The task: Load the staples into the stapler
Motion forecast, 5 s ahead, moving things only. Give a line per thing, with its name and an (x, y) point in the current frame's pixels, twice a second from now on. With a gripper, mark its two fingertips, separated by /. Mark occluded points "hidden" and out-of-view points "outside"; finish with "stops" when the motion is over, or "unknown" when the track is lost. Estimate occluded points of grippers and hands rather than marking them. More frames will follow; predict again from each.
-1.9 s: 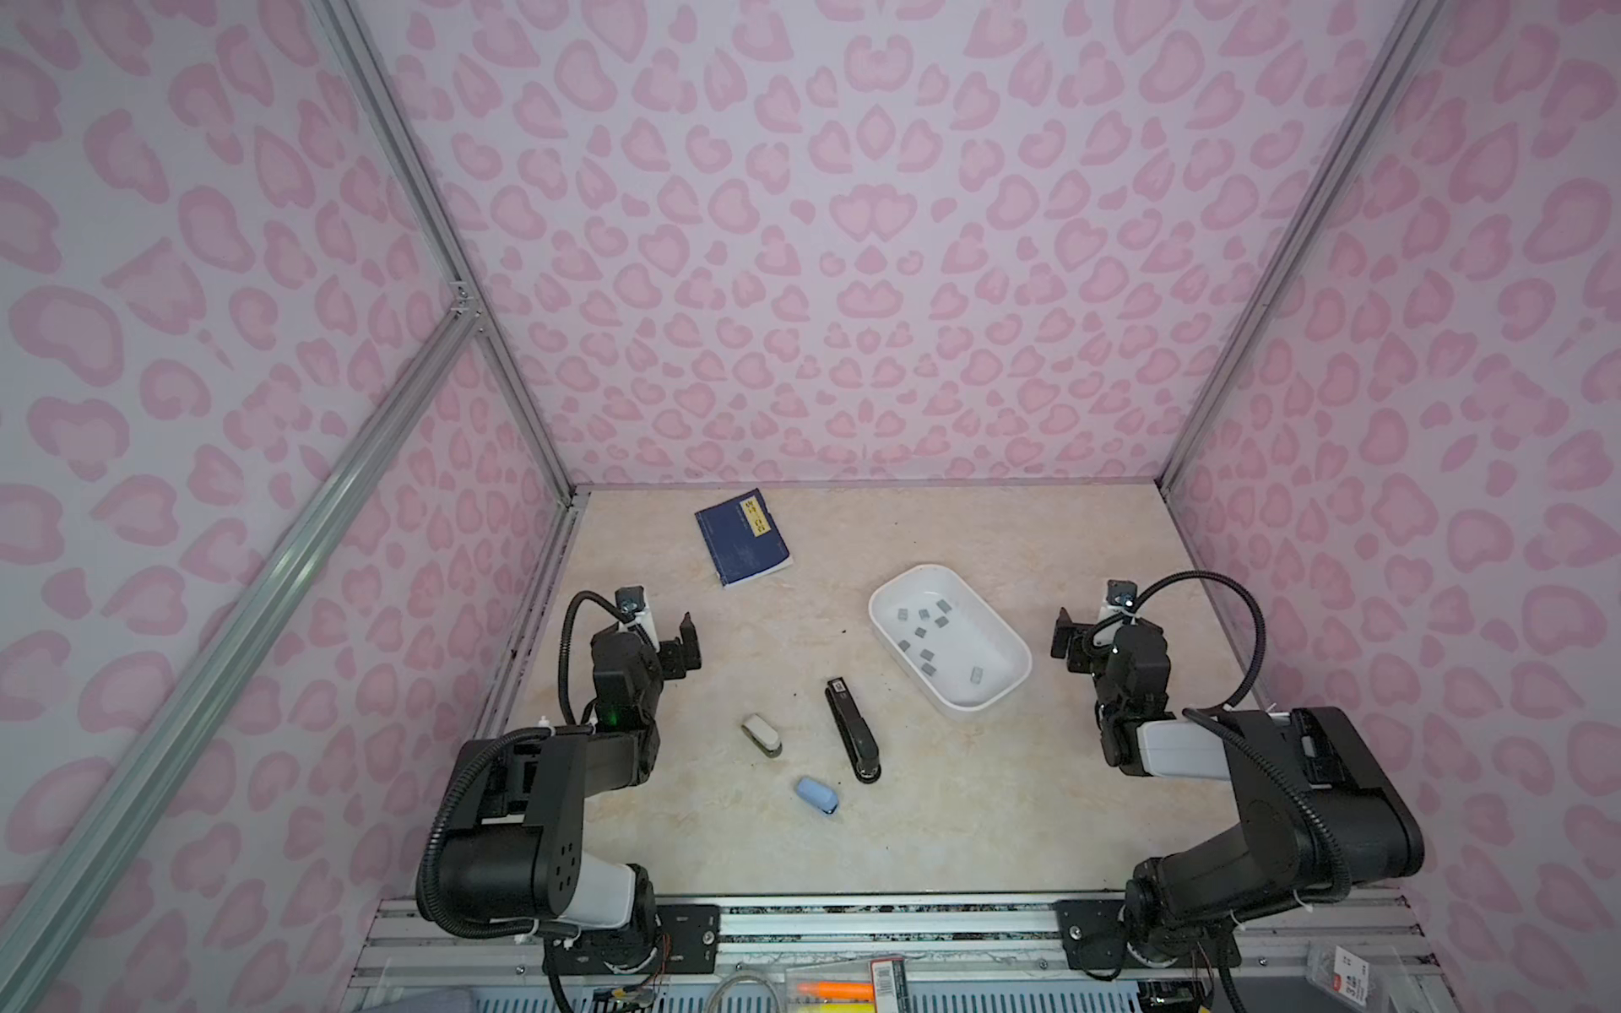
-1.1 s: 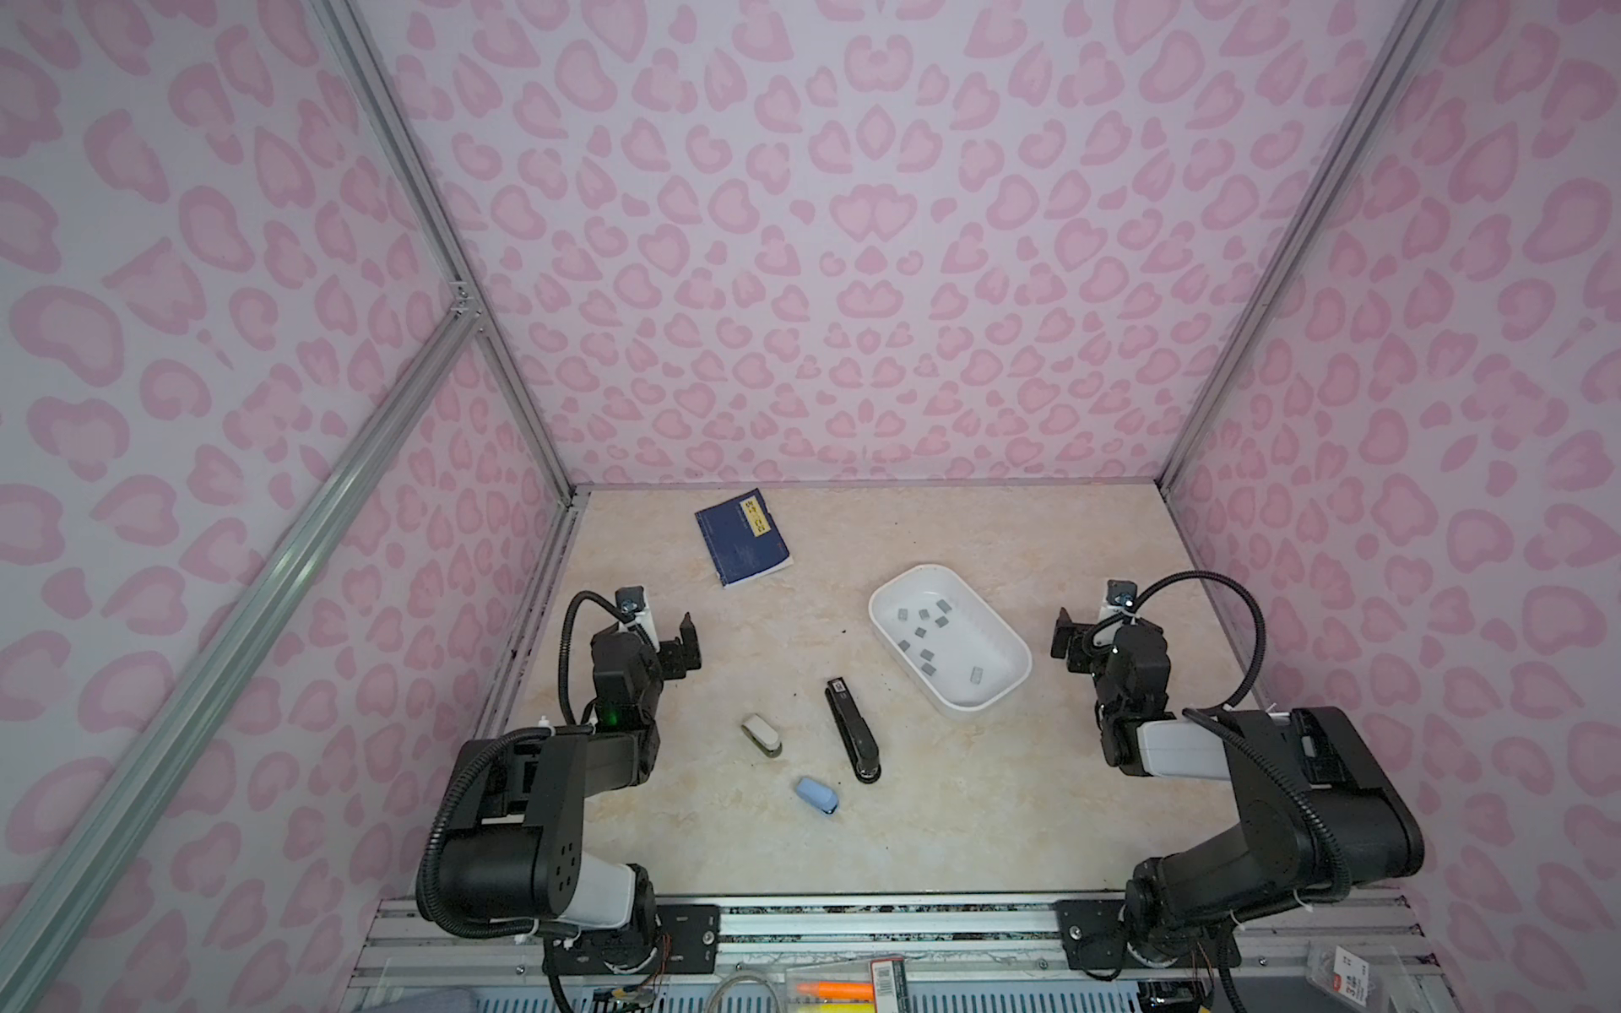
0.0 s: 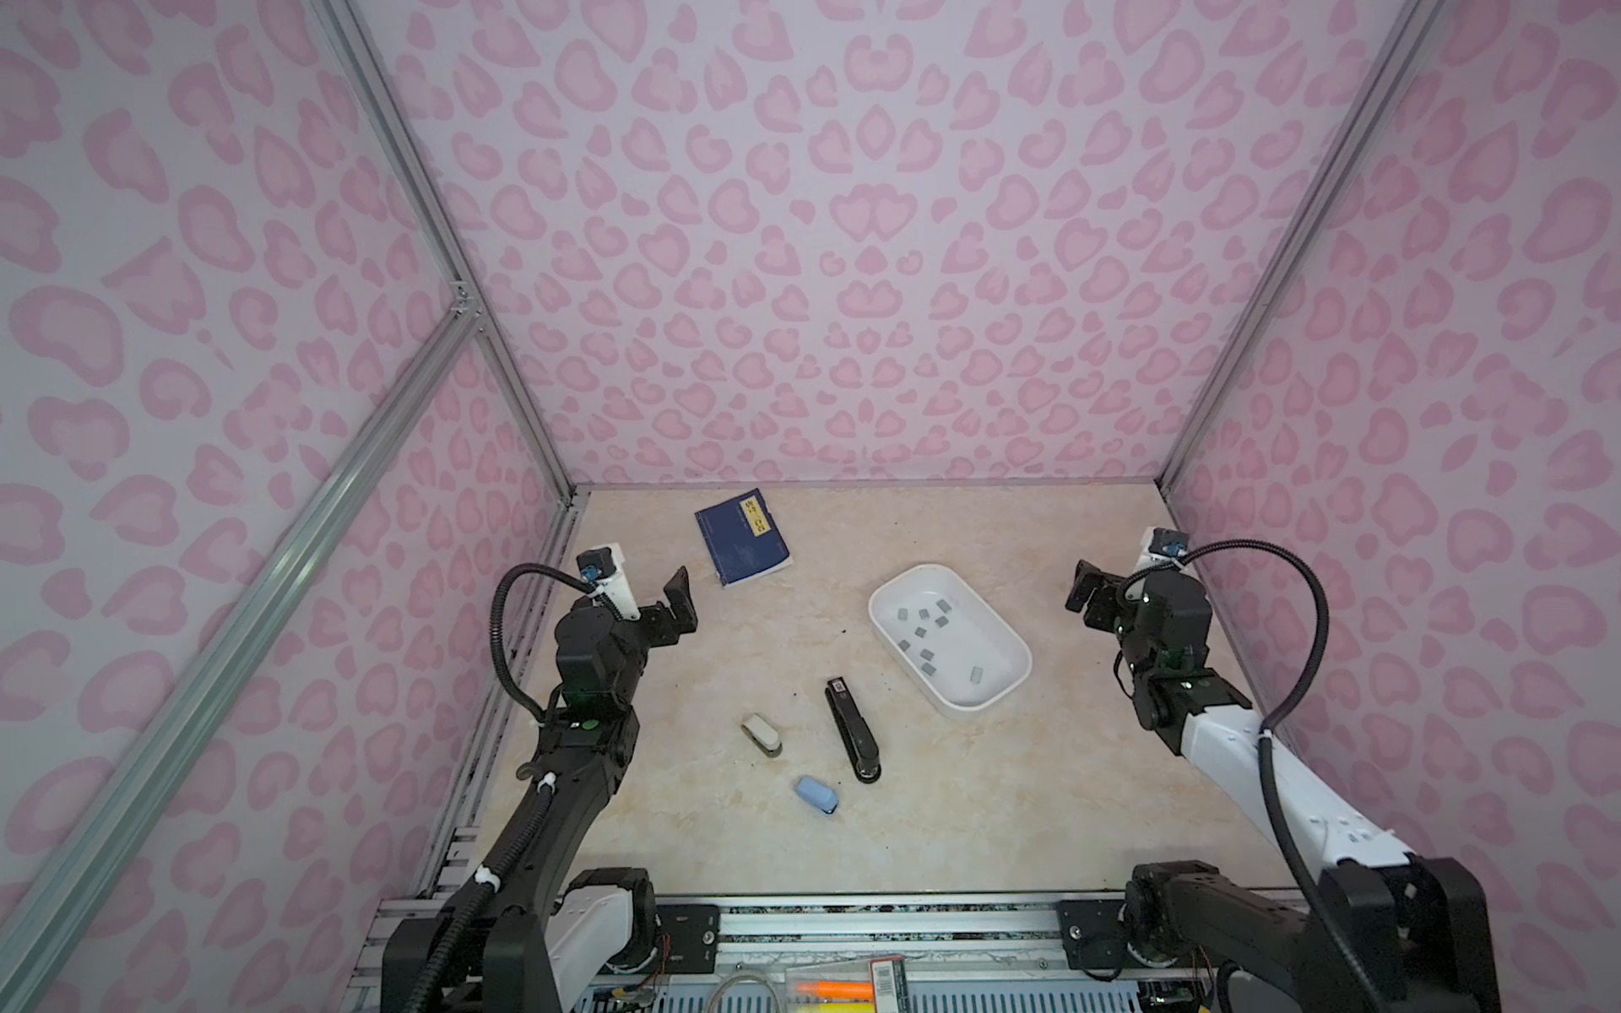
robot's left gripper: (620, 580)/(684, 572) (636, 591)/(691, 581) (694, 619)/(746, 629) (742, 639)/(795, 661) (784, 653)/(834, 688) (831, 671)/(872, 711) (866, 671)/(896, 719) (881, 673)/(904, 721) (892, 679)/(909, 716) (905, 697)/(916, 720) (911, 695)/(923, 718)
robot's right gripper: (1078, 563)/(1143, 579) (891, 717)/(937, 684) (866, 797)/(912, 753) (856, 783)/(902, 745) (888, 755)/(929, 734) (924, 737)/(957, 729) (937, 742)/(973, 734) (931, 756)/(968, 746) (931, 753)/(969, 743) (947, 746)/(984, 738) (960, 744)/(994, 740)

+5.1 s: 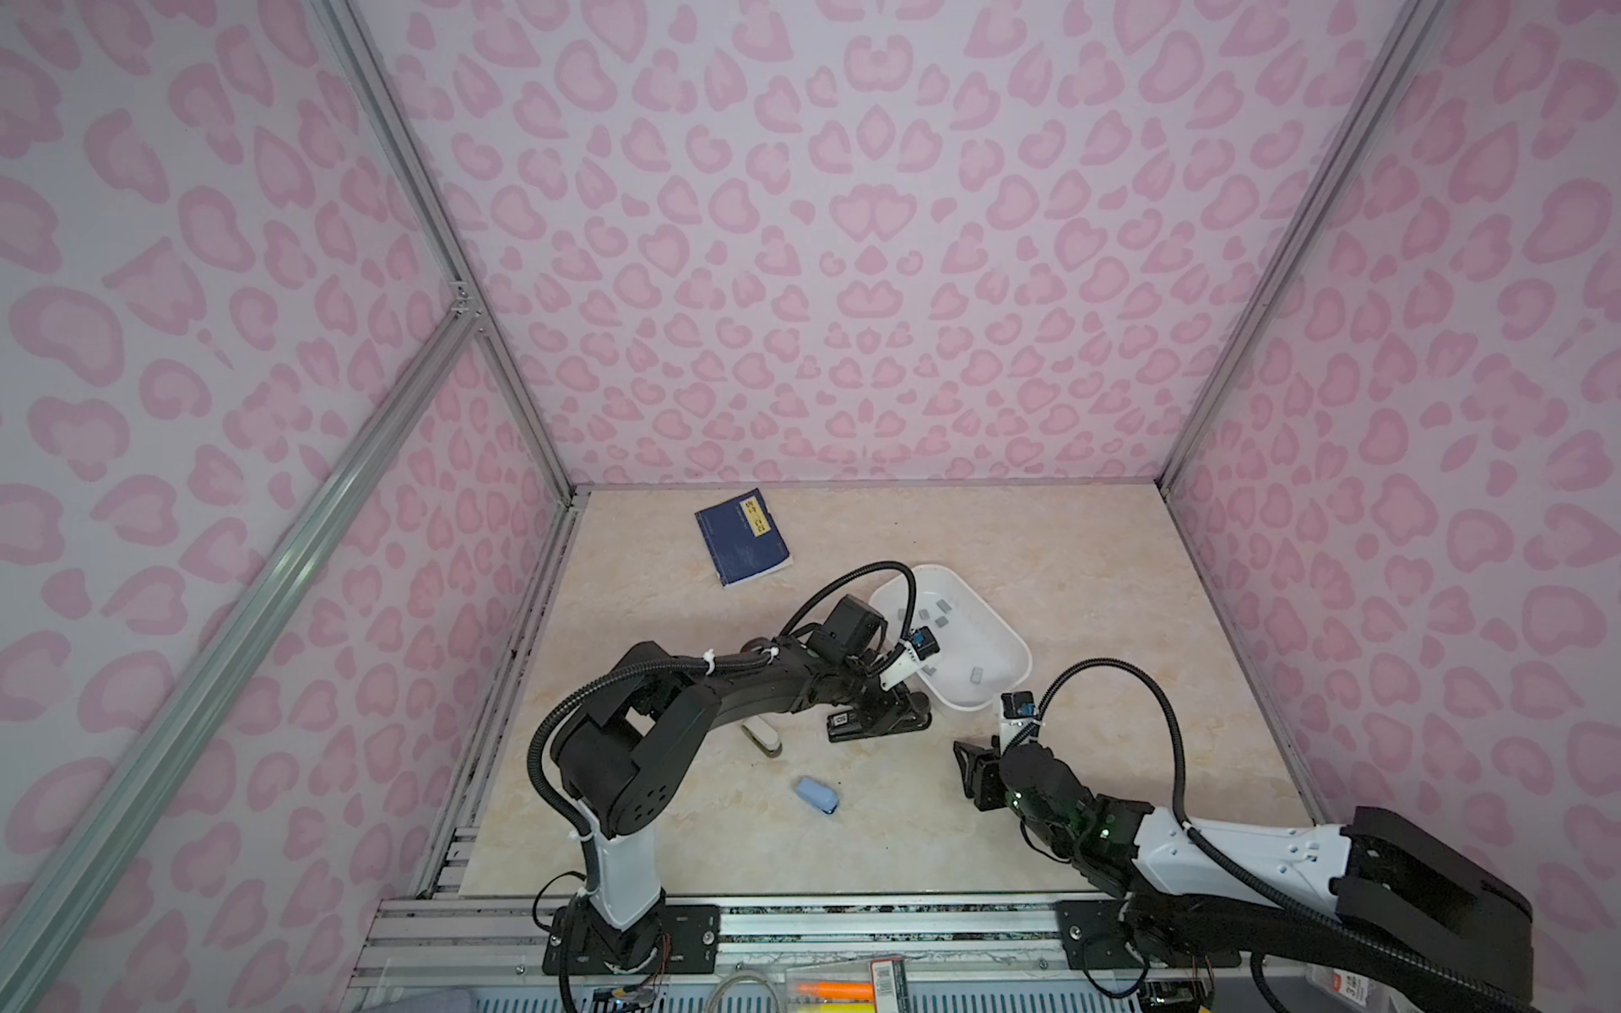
black stapler: (879, 719) (881, 722) (881, 720) (885, 711) (884, 699) (889, 712) (881, 714) (886, 707) (884, 689) (859, 694) (851, 734)
robot's left gripper: (909, 695)/(922, 722) (912, 699)/(919, 712) (910, 696)/(920, 716) (911, 692)/(918, 707) (908, 673)/(917, 689) (918, 685)/(926, 703) (915, 688)/(923, 707) (921, 678)/(928, 697) (910, 660)/(918, 680) (886, 681)/(887, 705) (880, 719)/(878, 743)
robot's right gripper: (957, 746)/(991, 741) (957, 728)/(987, 727) (961, 718)/(990, 718) (968, 715)/(1003, 715) (961, 698)/(993, 693) (948, 694)/(976, 690) (931, 690)/(951, 686) (943, 703)/(951, 703) (971, 691)/(1003, 679) (941, 698)/(960, 669) (906, 773)/(917, 722)

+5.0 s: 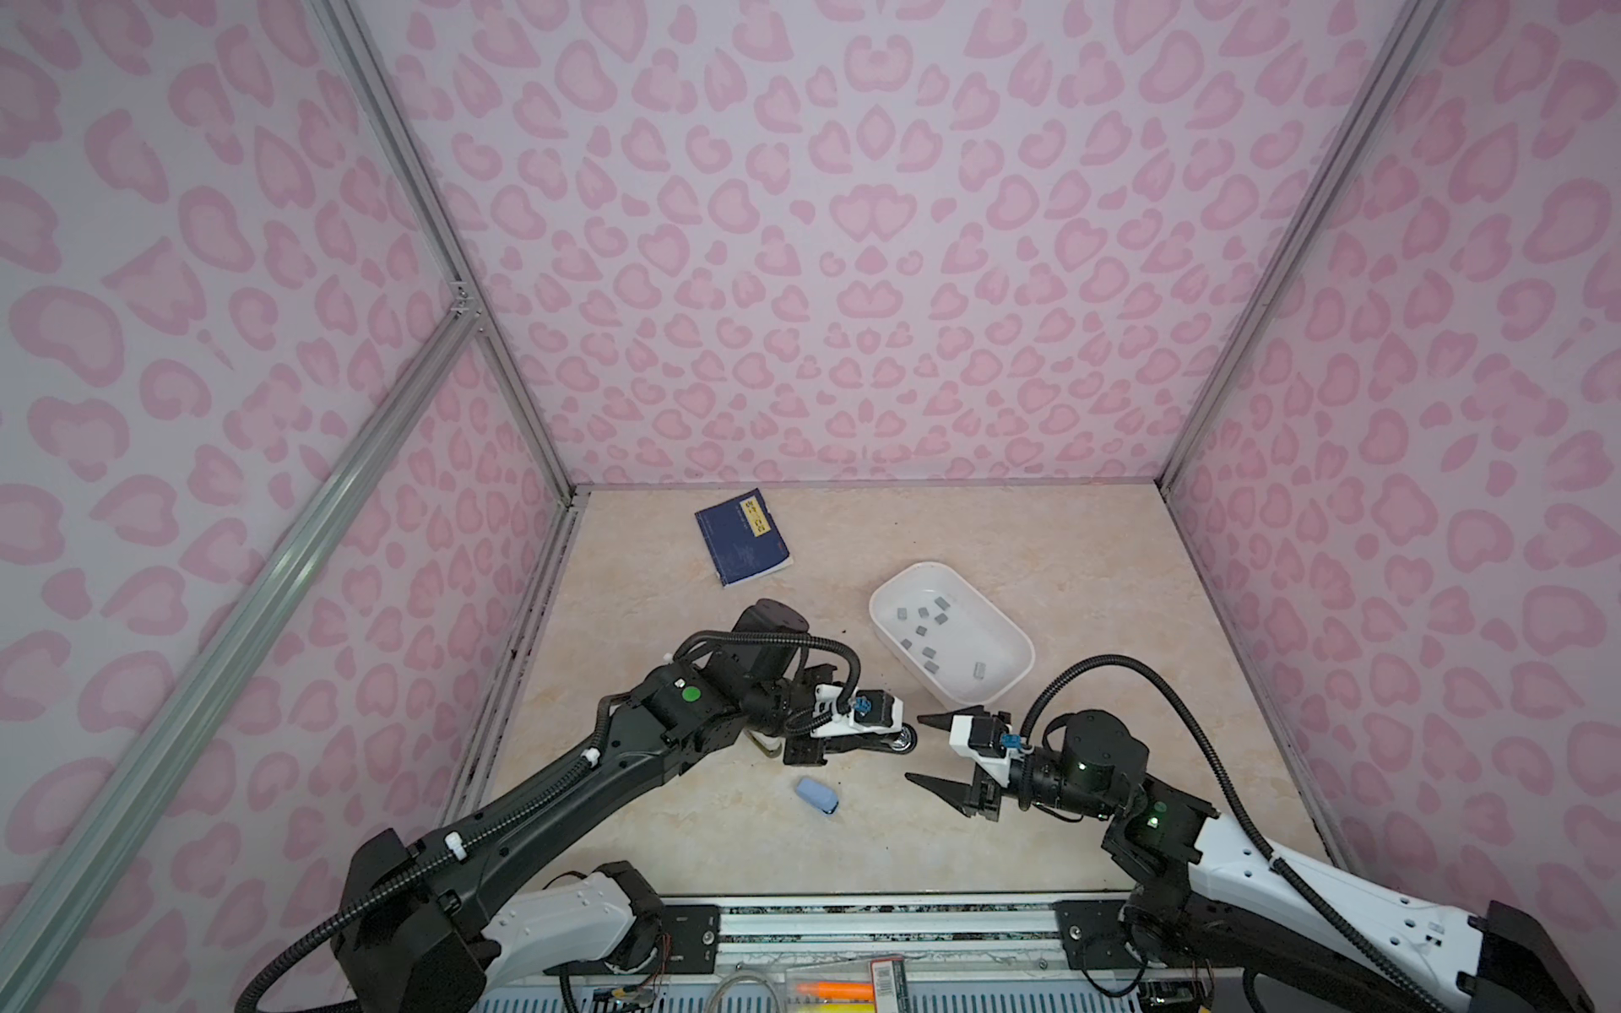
black stapler: (851, 734) (859, 737) (863, 744) (862, 746) (864, 745) (872, 743) (879, 736) (882, 722) (883, 704) (889, 694) (880, 705)
robot's left gripper: (880, 719)/(878, 743) (878, 721)/(876, 745) (874, 729)/(872, 754) (879, 732)/(876, 758) (870, 724)/(868, 750) (851, 710)/(851, 736) (842, 694)/(845, 720) (826, 652)/(837, 684) (818, 632)/(833, 658) (809, 620)/(827, 645) (736, 584)/(764, 602)
robot's right gripper: (906, 773)/(917, 722) (865, 748)/(869, 725) (873, 752)/(877, 733) (855, 752)/(859, 730) (858, 744)/(858, 742) (870, 750)/(872, 742) (871, 748)/(873, 740) (884, 733)/(887, 725) (904, 721)/(908, 714) (915, 720)/(919, 713) (926, 718)/(931, 711)

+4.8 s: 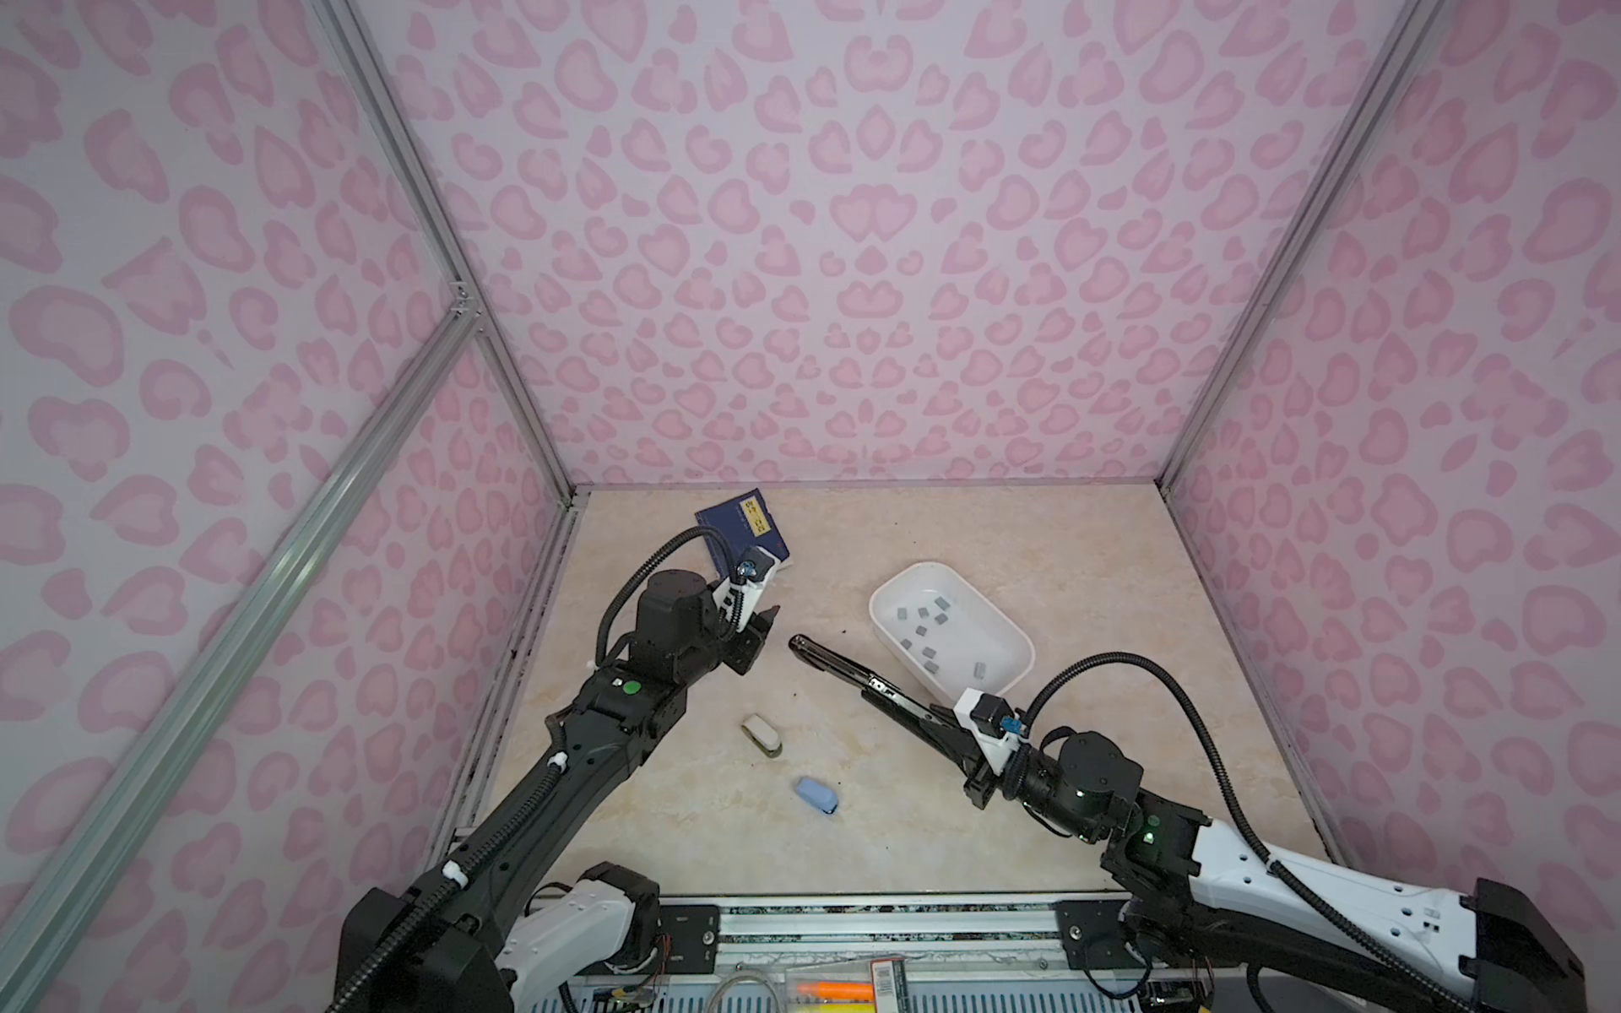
robot's left gripper: (749, 588)/(776, 608) (728, 573)/(758, 587) (675, 627)/(738, 623) (659, 712)/(723, 698) (653, 724)/(715, 708) (658, 730)/(721, 715) (661, 727)/(723, 712) (663, 726)/(724, 712) (664, 726)/(725, 712) (745, 728)/(802, 738) (784, 751)/(836, 772)
robot's right gripper: (923, 718)/(927, 711) (913, 726)/(917, 719) (878, 703)/(884, 698) (891, 723)/(896, 720) (899, 724)/(922, 711) (876, 744)/(911, 715) (842, 830)/(867, 781) (823, 816)/(851, 773) (831, 779)/(852, 754) (847, 755)/(871, 733) (894, 742)/(917, 724)

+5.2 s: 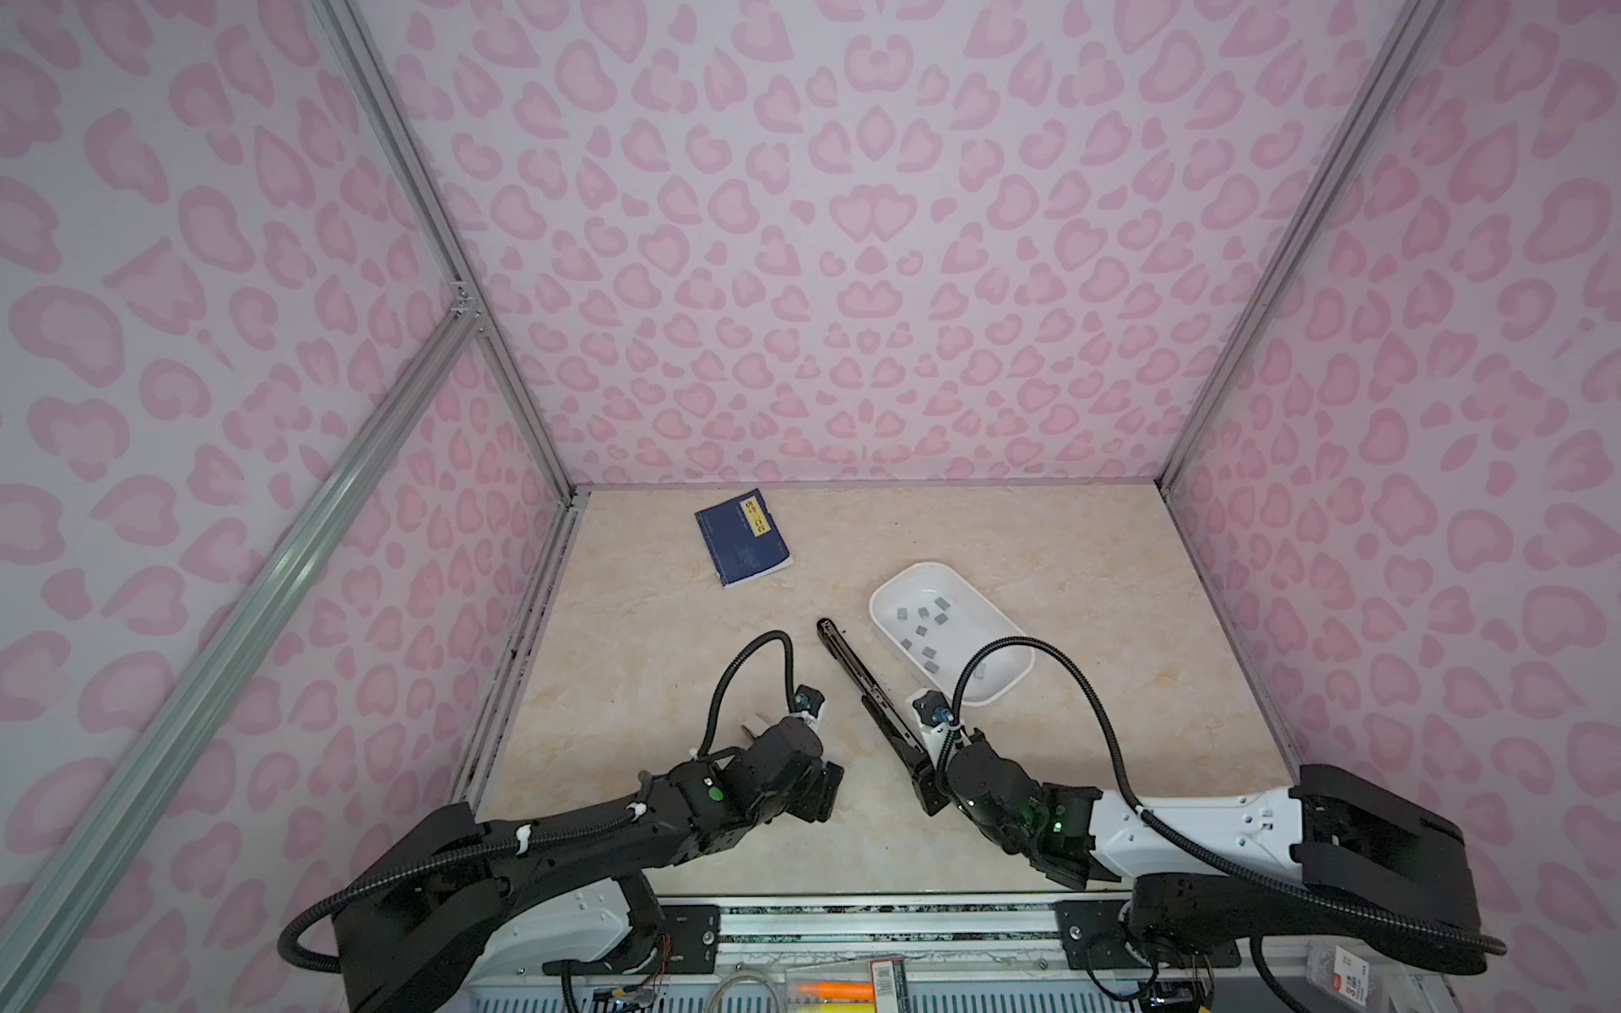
robot's left gripper: (796, 754)/(841, 774) (819, 758)/(844, 770) (817, 753)/(850, 769) (811, 758)/(841, 773) (817, 762)/(832, 769) (849, 755)/(863, 766) (859, 748)/(873, 762) (856, 730)/(870, 744) (847, 729)/(861, 743) (864, 737)/(875, 754) (863, 728)/(875, 747)
robot's right gripper: (894, 741)/(918, 724) (896, 742)/(919, 726) (900, 743)/(924, 727) (900, 744)/(924, 728) (899, 743)/(922, 727) (876, 746)/(896, 729) (867, 748)/(885, 734) (869, 752)/(885, 740) (898, 734)/(901, 731) (878, 740)/(879, 739) (866, 747)/(867, 746)

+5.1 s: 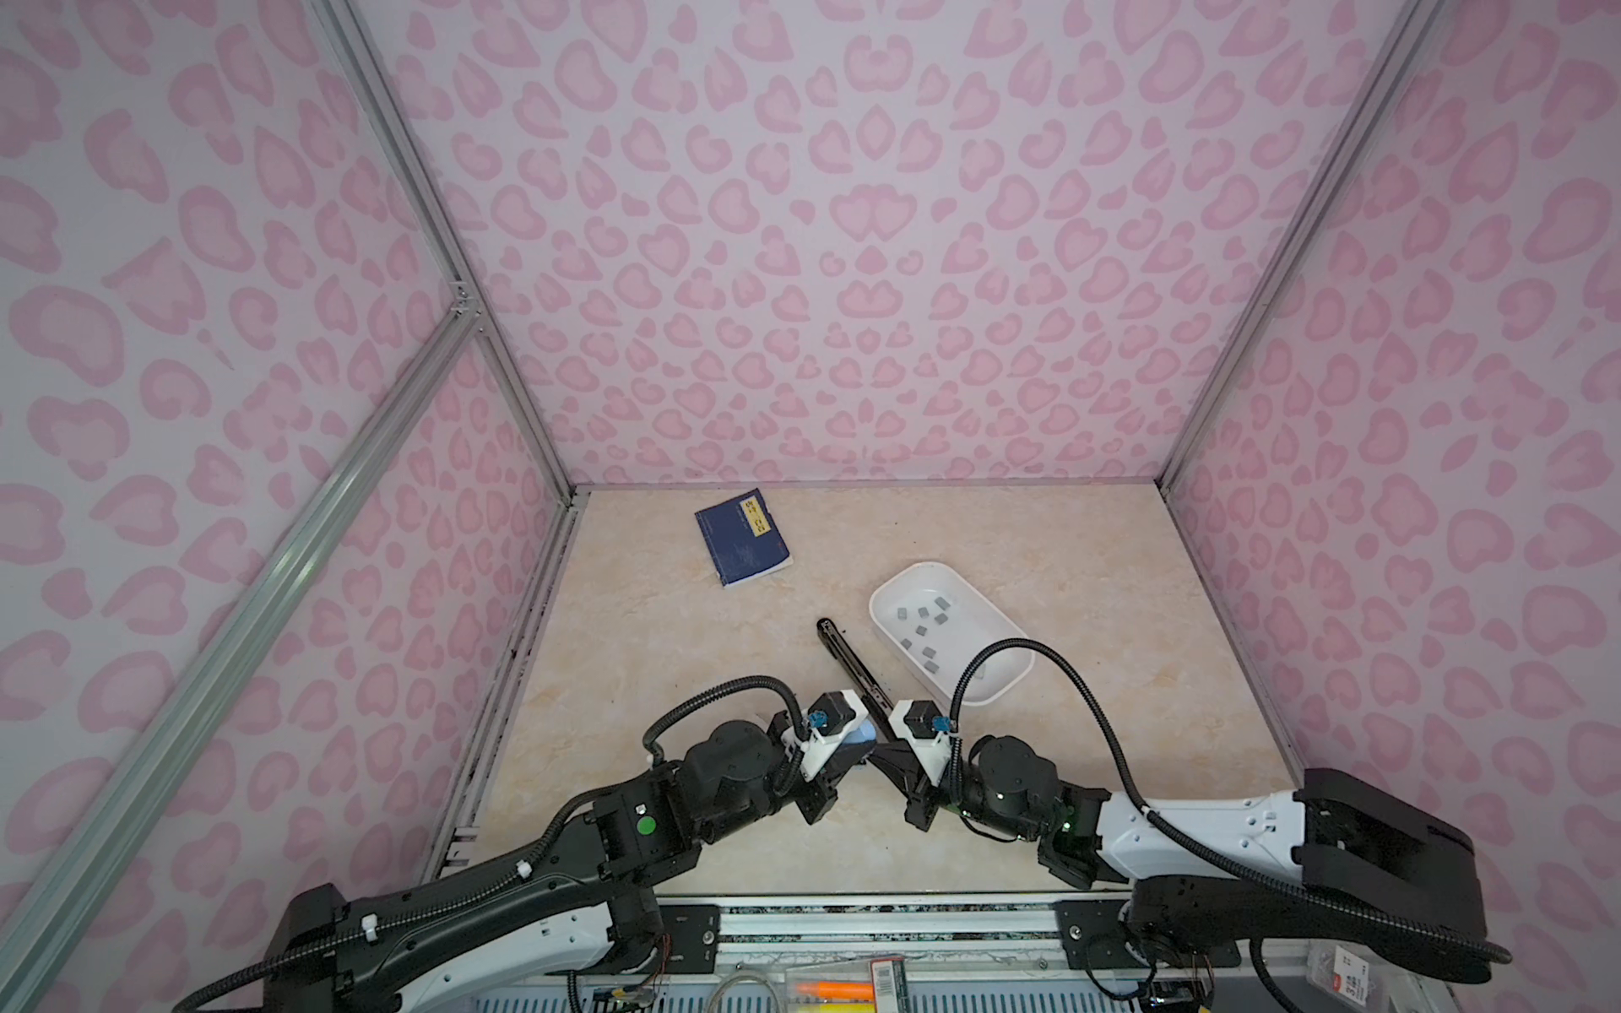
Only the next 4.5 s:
small light blue stapler: (859, 734) (846, 724) (866, 762) (881, 775) (882, 766) (882, 740) (864, 742) hidden hidden hidden
robot's left gripper: (861, 723)/(873, 741) (853, 708)/(867, 726) (878, 745)/(886, 767) (897, 766)/(903, 790) (894, 761)/(900, 784) (813, 671)/(872, 724) (670, 678)/(741, 677) (662, 693)/(732, 686) stops
robot's right gripper: (863, 753)/(863, 752) (860, 766)/(864, 758) (870, 793)/(887, 738) (858, 805)/(861, 765) (855, 799)/(856, 783) (870, 762)/(876, 750) (853, 758)/(862, 748) (863, 760)/(873, 752) (867, 758)/(886, 746) (859, 752)/(891, 731)

